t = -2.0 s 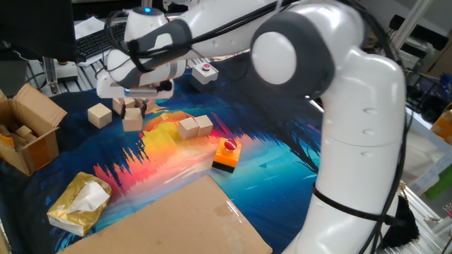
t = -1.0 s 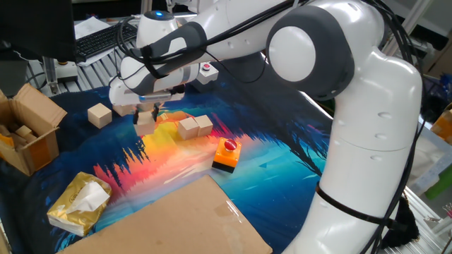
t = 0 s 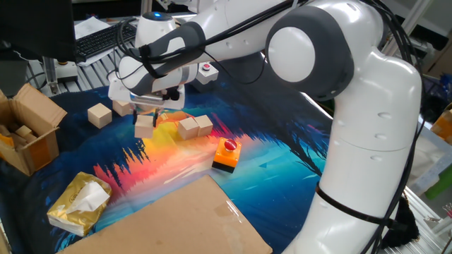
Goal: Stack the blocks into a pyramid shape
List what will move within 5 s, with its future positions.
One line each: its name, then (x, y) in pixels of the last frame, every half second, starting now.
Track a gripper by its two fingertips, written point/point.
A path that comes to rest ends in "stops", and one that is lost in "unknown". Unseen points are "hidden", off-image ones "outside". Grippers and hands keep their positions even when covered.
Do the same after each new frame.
wooden cube: (144, 126) (145, 127) (148, 128) (158, 128) (169, 126) (176, 126) (181, 126) (182, 128) (182, 129) stops
gripper: (152, 126)/(137, 124) (152, 127)/(138, 124) (156, 129)/(142, 124) (161, 130)/(148, 124) (176, 128)/(165, 121) (181, 128)/(172, 120) (184, 129)/(178, 119) (184, 131)/(180, 120) (183, 133)/(178, 123) (181, 131)/(176, 121) (180, 132)/(175, 122)

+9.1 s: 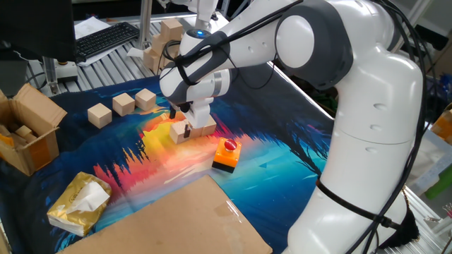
gripper: (182, 132)/(175, 124) (184, 135)/(171, 119) (179, 129)/(160, 114) (169, 126)/(147, 113) (166, 127)/(142, 115) (166, 127)/(142, 115) (166, 127)/(142, 115) (155, 123)/(155, 123) (154, 124)/(154, 124) (154, 124)/(154, 124) (151, 124)/(151, 124)

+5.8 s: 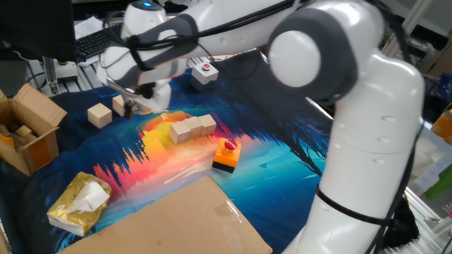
gripper: (129, 118)/(129, 118) (116, 116)/(116, 116) (113, 114)/(113, 114) (113, 114)/(113, 114) (113, 114)/(113, 114) (112, 114)/(112, 114) (112, 115)/(112, 115) (106, 114)/(106, 114) (102, 112)/(102, 112) (99, 108)/(99, 108) (98, 106)/(98, 106)

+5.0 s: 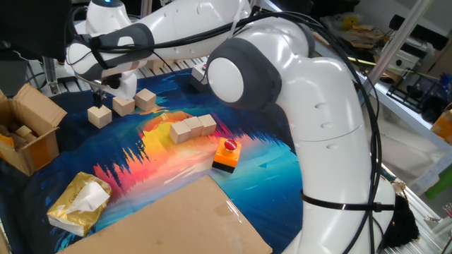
gripper: (98, 106)/(98, 106) (97, 106)/(97, 106) (97, 106)/(97, 106) (97, 106)/(97, 106) (97, 106)/(97, 106) (106, 111)/(89, 102) (108, 116)/(86, 103) (107, 117)/(86, 104) stops

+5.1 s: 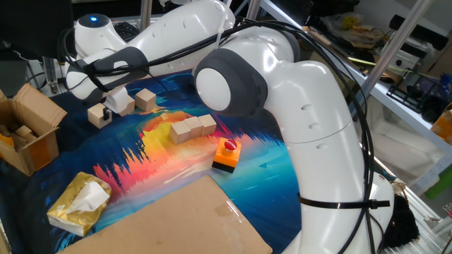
wooden cube: (100, 116) (99, 115) (97, 114) (98, 114) (99, 111) (101, 111) (105, 111) (111, 111) (113, 111) (116, 111) (119, 111)
gripper: (107, 119)/(86, 106) (107, 119)/(86, 106) (106, 119)/(87, 106) (103, 114)/(91, 108) (105, 112)/(91, 107) (109, 110)/(93, 107) (114, 110)/(97, 109) (120, 108)/(103, 109) (122, 110)/(105, 110) (124, 109)/(108, 108) (128, 109)/(112, 109)

